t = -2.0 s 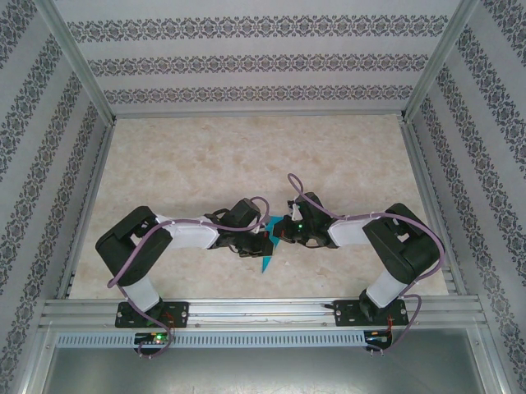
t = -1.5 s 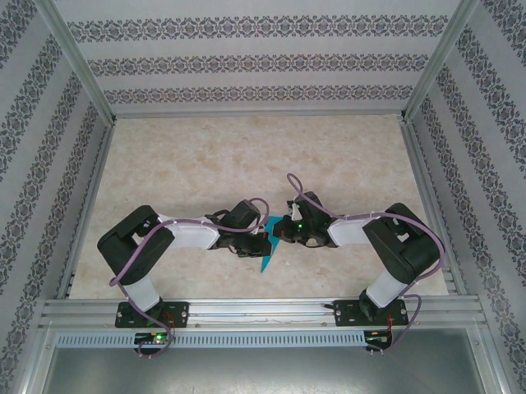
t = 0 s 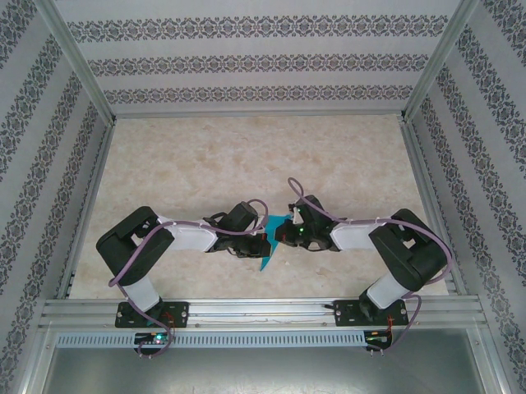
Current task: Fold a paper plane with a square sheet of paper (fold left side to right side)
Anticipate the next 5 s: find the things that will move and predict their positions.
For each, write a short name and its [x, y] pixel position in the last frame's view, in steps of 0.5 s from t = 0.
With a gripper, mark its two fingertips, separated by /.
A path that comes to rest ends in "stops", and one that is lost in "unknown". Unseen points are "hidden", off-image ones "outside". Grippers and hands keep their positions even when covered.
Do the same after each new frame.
robot's left gripper: [269, 254]/[269, 254] [269, 254]/[269, 254] [272, 248]/[272, 248] [273, 254]/[273, 254] [269, 260]/[269, 260] [269, 261]/[269, 261] [267, 263]/[267, 263] [262, 269]/[262, 269] [258, 263]/[261, 263] stops

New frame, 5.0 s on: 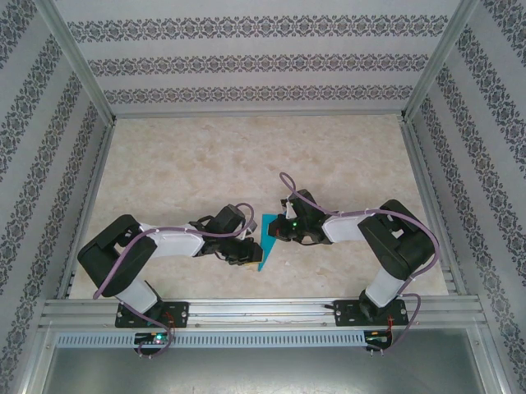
robot's left gripper: [259, 261]/[263, 260] [262, 261]/[264, 260] [266, 263]/[267, 262] [263, 263]/[266, 263] [262, 256]/[264, 255] [271, 263]/[272, 263] [269, 266]/[270, 266] [269, 271]/[270, 271] [259, 251]/[263, 251] [225, 225]/[235, 226] [220, 223]/[230, 224]
robot's right gripper: [269, 233]/[269, 233] [269, 233]/[269, 233] [269, 233]/[269, 233] [269, 233]/[269, 233] [269, 233]/[269, 233] [269, 233]/[269, 233] [269, 233]/[269, 233] [269, 233]/[269, 233] [271, 227]/[275, 227] [269, 236]/[286, 235] [276, 237]/[282, 237]

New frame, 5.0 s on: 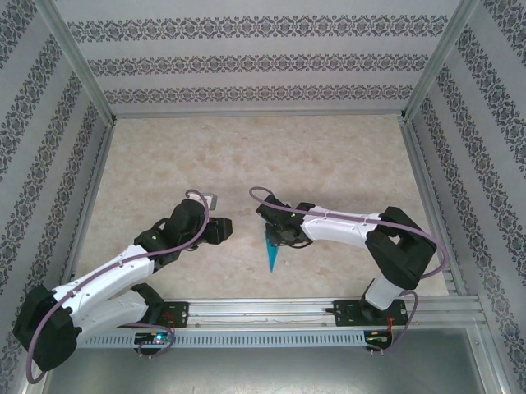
teal paper plane: [272, 233] [275, 209] [256, 204] [253, 216] [253, 222] [254, 222] [253, 222] [253, 222] [254, 222] [253, 222] [258, 210]
robot's left gripper: [220, 223]/[230, 224] [204, 206]/[221, 207] [191, 198]/[214, 198] [195, 202]/[217, 202] [197, 206]/[217, 205] [189, 204]/[211, 203] [186, 211]/[208, 211] [185, 213]/[208, 213] stops
robot's right gripper: [276, 237]/[281, 237] [284, 214]/[284, 214] [263, 207]/[263, 207] [258, 223]/[258, 223] [261, 225]/[263, 226] [265, 221]/[277, 224] [248, 230]/[263, 229] [251, 232]/[261, 231] [253, 233]/[258, 233] [254, 234]/[256, 234] [261, 220]/[261, 220]

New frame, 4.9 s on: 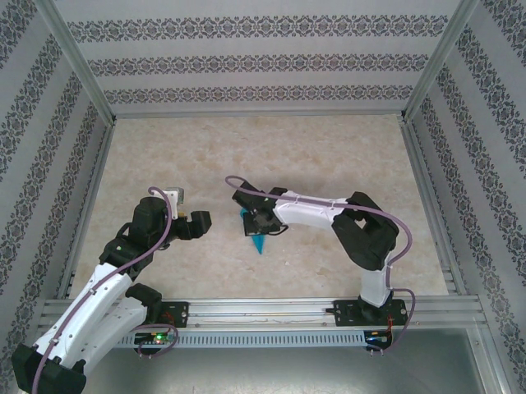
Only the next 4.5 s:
teal paper plane: [254, 218] [273, 179] [274, 183] [272, 185] [273, 188] stops
robot's left gripper: [184, 215]/[208, 215] [188, 218]/[213, 221] [191, 220]/[214, 225] [187, 219]/[212, 224] [186, 212]/[211, 217] [156, 198]/[187, 197] [134, 195]/[166, 189] [145, 195]/[174, 191] [158, 191]/[186, 192] [154, 183]/[182, 182]
robot's right gripper: [257, 229]/[257, 229] [274, 191]/[274, 191] [276, 196]/[276, 196] [270, 196]/[279, 197] [268, 199]/[281, 199] [299, 189]/[325, 189] [350, 195]/[381, 199] [345, 180]/[373, 182] [341, 178]/[369, 178] [341, 178]/[368, 178]

